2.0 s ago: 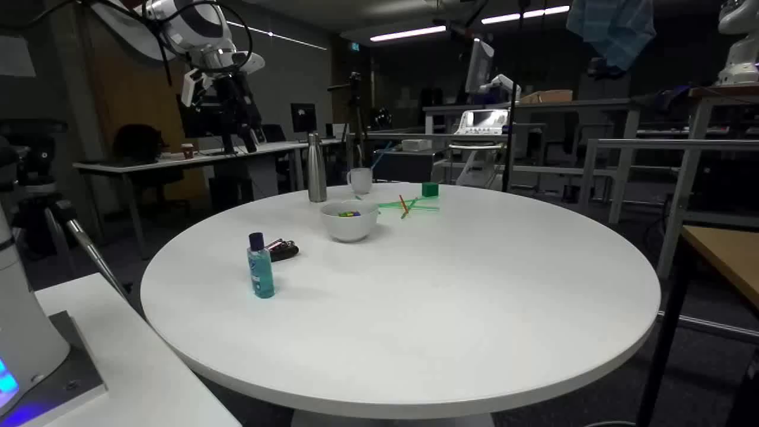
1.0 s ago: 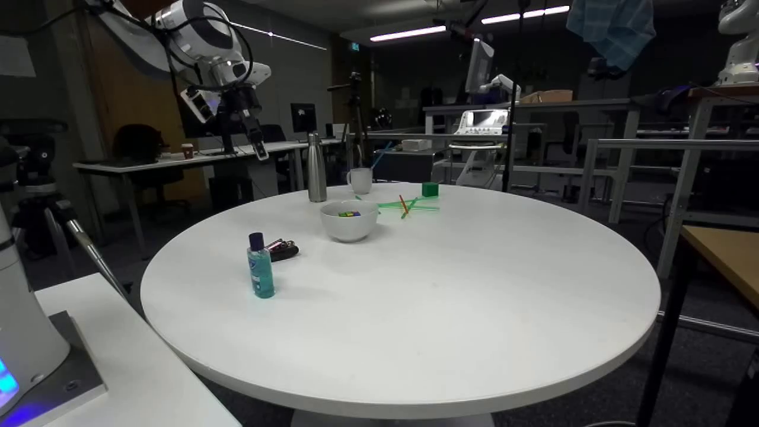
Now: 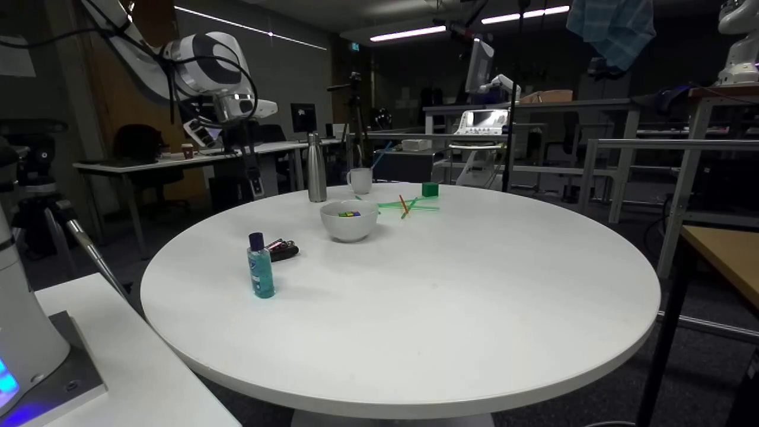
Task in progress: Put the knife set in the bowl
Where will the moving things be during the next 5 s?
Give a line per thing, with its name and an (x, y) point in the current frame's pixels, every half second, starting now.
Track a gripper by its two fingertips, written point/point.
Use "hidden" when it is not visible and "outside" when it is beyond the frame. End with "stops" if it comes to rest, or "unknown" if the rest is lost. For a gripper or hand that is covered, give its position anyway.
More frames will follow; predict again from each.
gripper: (261, 195)/(261, 195) (261, 196)/(260, 196) (262, 199)/(262, 198) (268, 209)/(269, 207) (277, 222)/(276, 216) (274, 231)/(273, 224) (269, 236)/(269, 228) (267, 244)/(265, 237) (267, 247)/(262, 239) (268, 249)/(263, 239) (272, 255)/(265, 244)

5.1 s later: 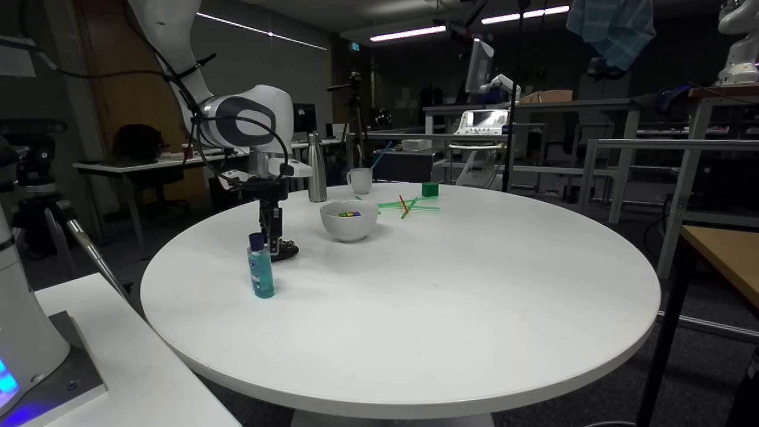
black knife set: (281, 250) (281, 250) (281, 250) (281, 250) (281, 250) (281, 250) (282, 251) (282, 248) (286, 235) (291, 219) (305, 203)
gripper: (274, 254)/(266, 243) (289, 245)/(279, 235) (293, 247)/(284, 236) (293, 248)/(285, 237) (290, 255)/(283, 243) (287, 260)/(280, 250) (286, 259)/(283, 253) (287, 255)/(284, 250) (292, 242)/(290, 237) (298, 225)/(295, 221) (312, 208)/(309, 205)

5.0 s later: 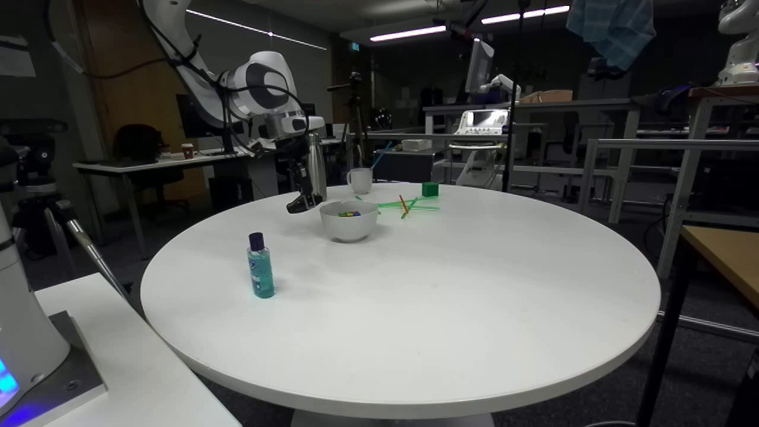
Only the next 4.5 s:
black knife set: (305, 203) (318, 196) (332, 199) (338, 200) (342, 199) (346, 205) (349, 210) stops
gripper: (312, 208)/(309, 205) (326, 200)/(323, 198) (339, 204)/(336, 202) (345, 205)/(342, 203) (349, 202)/(346, 200) (353, 205)/(350, 204) (357, 211)/(353, 209) (360, 206)/(354, 204) (360, 185)/(356, 186) (331, 152)/(332, 153)

